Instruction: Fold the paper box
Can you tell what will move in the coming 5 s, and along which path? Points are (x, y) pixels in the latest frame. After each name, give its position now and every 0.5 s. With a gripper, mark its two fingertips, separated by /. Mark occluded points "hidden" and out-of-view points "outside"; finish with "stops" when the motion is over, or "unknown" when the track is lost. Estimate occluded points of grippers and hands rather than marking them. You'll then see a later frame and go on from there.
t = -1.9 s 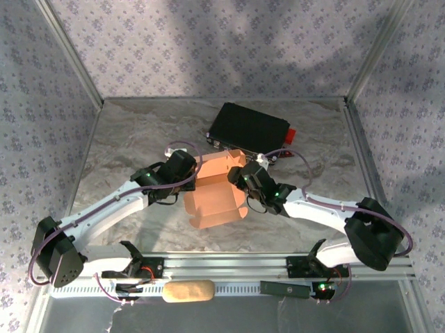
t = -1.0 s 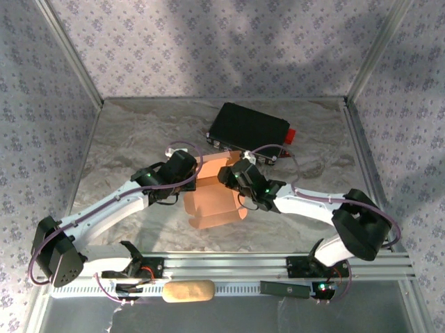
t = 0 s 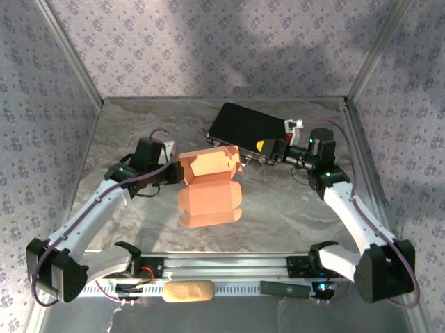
orange paper box: (210, 186) (214, 187) (213, 187) (213, 186) (213, 185) (217, 185) (222, 184) (223, 181) stops
robot's left gripper: (182, 173)/(183, 173) (190, 174)/(190, 174) (190, 173)/(190, 173) (190, 173)/(190, 173) (190, 173)/(190, 173) (191, 174)/(191, 174) (193, 177)/(193, 177) (194, 177)/(194, 177) stops
robot's right gripper: (257, 144)/(261, 145) (250, 156)/(252, 156) (244, 163)/(246, 162) (237, 163)/(239, 161) (230, 163)/(234, 161) (231, 162)/(236, 160) (233, 158)/(233, 158) (233, 155)/(235, 154) (234, 152)/(237, 150) stops

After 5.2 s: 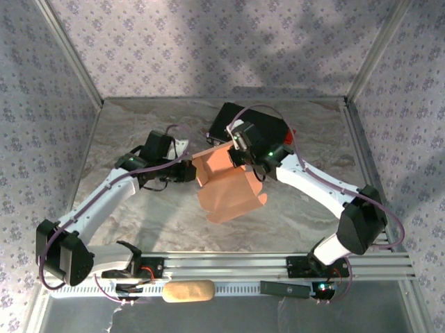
orange paper box: (225, 182) (222, 185) (220, 187) (220, 191) stops
robot's right gripper: (235, 149)/(236, 149) (234, 151)/(235, 150) (234, 157)/(235, 156) (234, 162)/(236, 162) (233, 166)/(234, 165) (233, 166)/(234, 165) (230, 175)/(243, 171) (231, 177)/(241, 174) (229, 178)/(239, 175) (234, 181)/(243, 178) (233, 182)/(239, 180)

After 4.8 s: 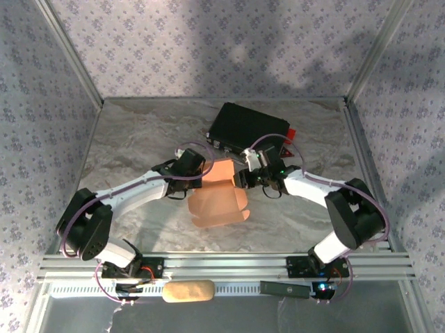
robot's left gripper: (193, 179)/(193, 179) (193, 178)/(193, 178) (192, 178)/(192, 178) (193, 178)/(193, 178) (194, 177)/(195, 177) (197, 180)/(199, 180) (198, 180)/(199, 180) (194, 185)/(201, 185) (197, 182)/(198, 182) (194, 181)/(202, 181) (186, 169)/(201, 168)

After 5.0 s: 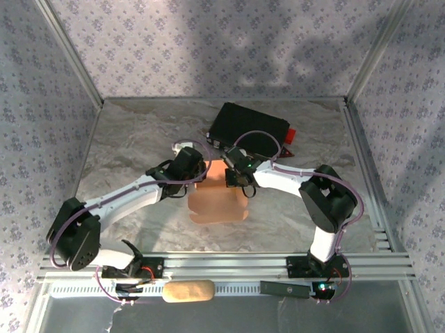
orange paper box: (218, 192) (216, 192) (215, 192) (214, 191) (214, 186) (214, 180) (214, 175) (214, 175) (213, 177) (211, 180) (210, 183)
robot's left gripper: (186, 169)/(201, 168) (188, 173)/(199, 173) (195, 170)/(195, 170) (193, 169)/(193, 169) (186, 166)/(200, 167) (172, 169)/(186, 164) (185, 193)/(200, 187) (189, 195)/(202, 190) (192, 193)/(195, 192) (190, 191)/(190, 191) (187, 183)/(187, 183)
robot's right gripper: (234, 178)/(235, 178) (232, 177)/(233, 177) (233, 179)/(234, 179) (230, 181)/(232, 181) (229, 181)/(230, 182) (230, 181)/(231, 182) (232, 182)/(233, 183) (233, 184)/(234, 185) (231, 184)/(232, 185) (228, 184)/(234, 192) (231, 175)/(246, 191)

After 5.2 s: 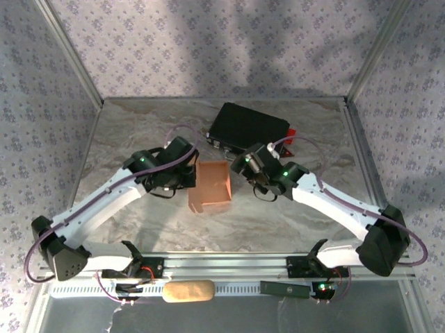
orange paper box: (209, 185) (213, 189) (216, 188) (219, 187) (220, 182) stops
robot's left gripper: (188, 180)/(188, 180) (197, 173)/(197, 173) (208, 166)/(208, 166) (217, 161)/(220, 167) (200, 146)/(210, 158) (178, 173)/(191, 179) (189, 170)/(197, 174) (191, 173)/(196, 175) (193, 175)/(197, 177) (192, 177)/(197, 180) (193, 179)/(195, 180)
robot's right gripper: (237, 166)/(255, 180) (235, 170)/(252, 168) (246, 171)/(263, 169) (254, 171)/(271, 170) (255, 169)/(272, 167) (251, 161)/(267, 159) (252, 160)/(267, 158) (252, 160)/(267, 158) (250, 158)/(265, 156) (241, 159)/(255, 154) (238, 161)/(247, 155)

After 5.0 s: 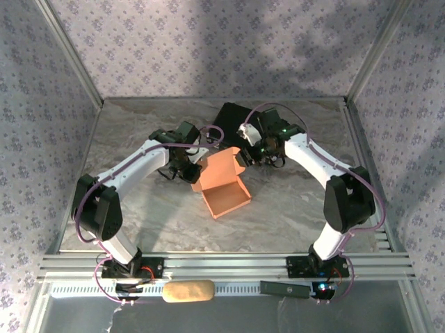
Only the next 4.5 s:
orange paper box: (220, 181) (220, 181) (219, 180) (218, 180) (217, 176) (213, 170) (211, 172) (209, 173) (206, 179) (204, 184)
robot's left gripper: (193, 179)/(195, 180) (193, 175)/(194, 175) (192, 173)/(193, 174) (192, 172)/(193, 173) (192, 171)/(192, 171) (192, 163)/(192, 163) (191, 158)/(191, 158) (189, 168)/(189, 168) (187, 174)/(187, 174) (185, 180)/(185, 180)
robot's right gripper: (238, 161)/(247, 155) (237, 161)/(243, 156) (238, 168)/(243, 164) (241, 165)/(242, 164) (237, 164)/(237, 164) (232, 159)/(233, 158) (228, 150)/(229, 150) (225, 161)/(225, 161) (223, 166)/(223, 166) (222, 174)/(222, 174)

